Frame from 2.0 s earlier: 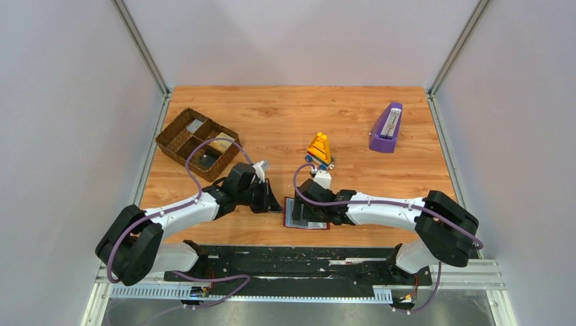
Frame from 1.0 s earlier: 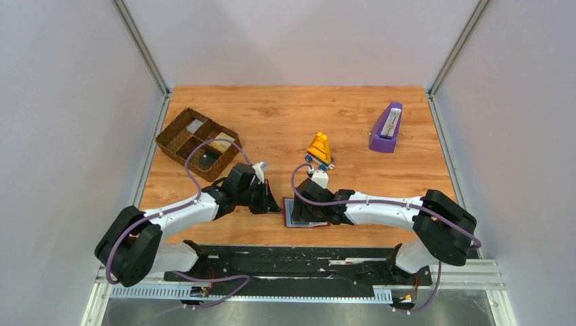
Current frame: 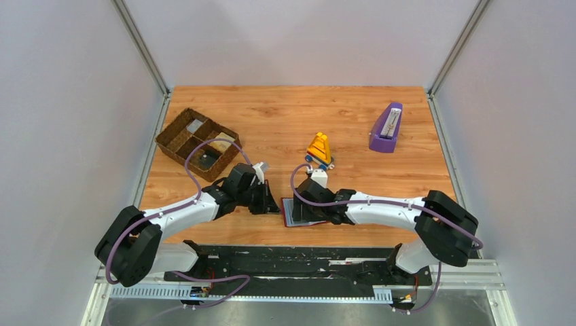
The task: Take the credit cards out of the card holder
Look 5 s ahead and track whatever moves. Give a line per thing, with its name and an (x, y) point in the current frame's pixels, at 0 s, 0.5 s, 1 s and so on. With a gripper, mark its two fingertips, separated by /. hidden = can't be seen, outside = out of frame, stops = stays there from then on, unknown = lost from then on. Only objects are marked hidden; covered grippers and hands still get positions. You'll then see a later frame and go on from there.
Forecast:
robot's right gripper: (294, 215)/(310, 215) (292, 216)/(308, 215) (292, 216)/(308, 215) (295, 214)/(310, 213) (298, 212)/(314, 211) (290, 215)/(305, 212) (292, 215)/(306, 213) (295, 215)/(307, 213) (295, 214)/(308, 212) (298, 212)/(310, 210) (315, 207)/(327, 207)

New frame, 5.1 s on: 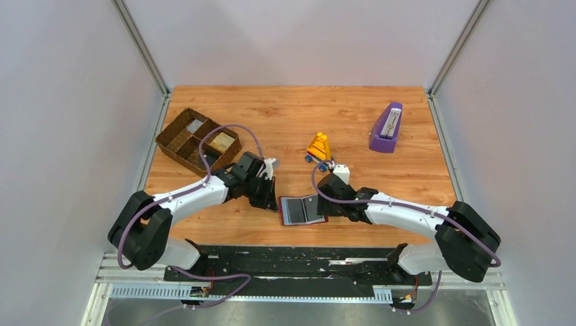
robot's left gripper: (277, 209)/(277, 209) (273, 194)/(279, 194) (284, 198)/(288, 198) (292, 203)/(296, 203) (294, 202)/(299, 201) (299, 200)/(304, 200) (301, 200)/(306, 199) (296, 199)/(303, 199) stops
robot's right gripper: (318, 208)/(330, 208) (315, 206)/(323, 206) (309, 203)/(313, 203) (316, 210)/(319, 210) (317, 210)/(319, 210) (317, 210)/(319, 210) (317, 210)/(319, 210) (317, 210)/(319, 210) (314, 205)/(316, 205) (310, 208)/(312, 208) (310, 209)/(311, 209)

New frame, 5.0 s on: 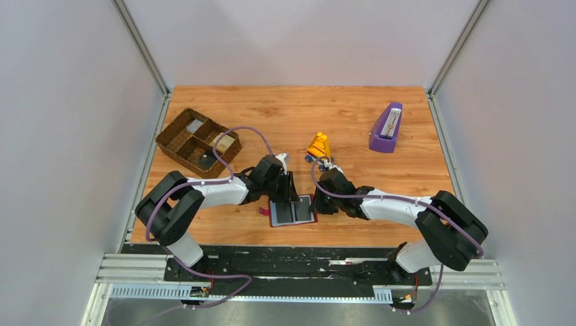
black credit card: (302, 209) (301, 209) (300, 209) (299, 209) (296, 210) (296, 210) (295, 211) (294, 210) (293, 209) (281, 200) (244, 159)
robot's left gripper: (292, 200)/(299, 199) (296, 201)/(296, 201) (292, 200)/(292, 200) (288, 202)/(288, 202) (285, 202)/(285, 202) (286, 202)/(286, 202) (289, 200)/(291, 199) (290, 200)/(295, 199) (291, 202)/(291, 202) (280, 194)/(280, 194) (238, 150)/(238, 150)
robot's right gripper: (310, 208)/(311, 209) (310, 209)/(311, 209) (311, 208)/(312, 208) (312, 208)/(313, 208) (311, 204)/(313, 204) (301, 207)/(304, 207) stops

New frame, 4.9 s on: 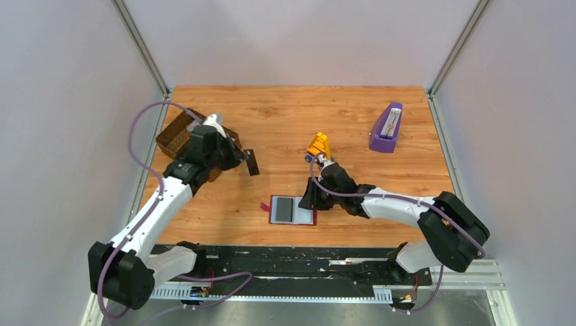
black credit card: (251, 162) (208, 146) (197, 147) (201, 151) (204, 154) (206, 156) (207, 156) stops
robot's left gripper: (247, 156)/(247, 156) (199, 141)/(199, 141) (188, 138)/(188, 138) (194, 145)/(194, 145) (197, 150)/(197, 150) (198, 150)/(199, 150) (200, 153)/(200, 151) (200, 155)/(201, 153) (200, 158)/(202, 154) (198, 159)/(201, 153) (216, 159)/(221, 155)
robot's right gripper: (300, 205)/(305, 205) (296, 197)/(315, 196) (300, 198)/(319, 195) (300, 197)/(319, 194) (301, 197)/(320, 194) (301, 197)/(320, 194) (300, 196)/(319, 193) (300, 196)/(319, 193) (299, 196)/(319, 193) (298, 194)/(318, 192) (299, 195)/(311, 197)

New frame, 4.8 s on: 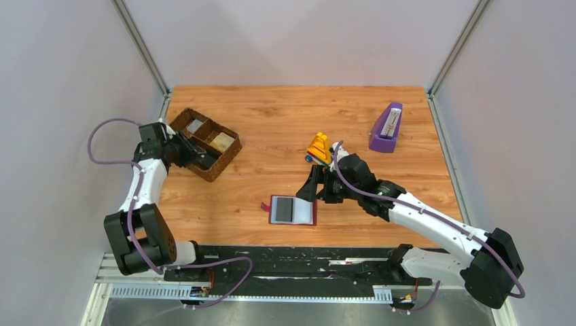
robot's left gripper: (201, 157)/(206, 151) (252, 179)/(256, 177) (272, 206)/(274, 206) stops
robot's right gripper: (298, 194)/(315, 195) (296, 199)/(302, 199) (293, 205)/(297, 206) (289, 207)/(292, 207) stops

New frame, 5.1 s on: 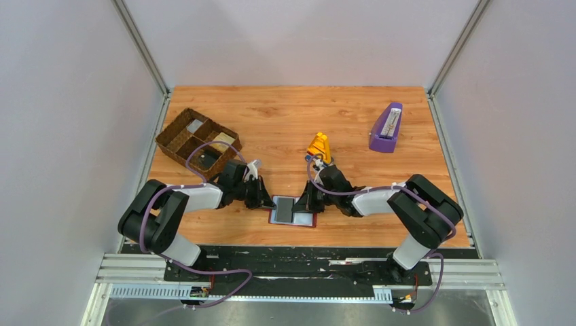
black credit card: (284, 210) (285, 210) (286, 211) (292, 210) (298, 208) (298, 195) (298, 185) (296, 190) stops
robot's left gripper: (275, 207)/(276, 207) (275, 207)/(275, 207) (275, 207)/(275, 207) (274, 207)/(275, 207) (270, 209)/(273, 208) (271, 193)/(277, 191) (276, 184)/(282, 178) (279, 186)/(285, 176) (281, 186)/(286, 177) (283, 185)/(283, 185) (284, 187)/(284, 187)
robot's right gripper: (292, 209)/(292, 209) (294, 208)/(294, 208) (293, 210)/(293, 210) (298, 208)/(298, 208) (305, 205)/(305, 205) (310, 194)/(310, 194) (306, 186)/(306, 186) (300, 185)/(300, 185) (294, 192)/(294, 192) (292, 197)/(294, 194) (306, 190)/(316, 180)

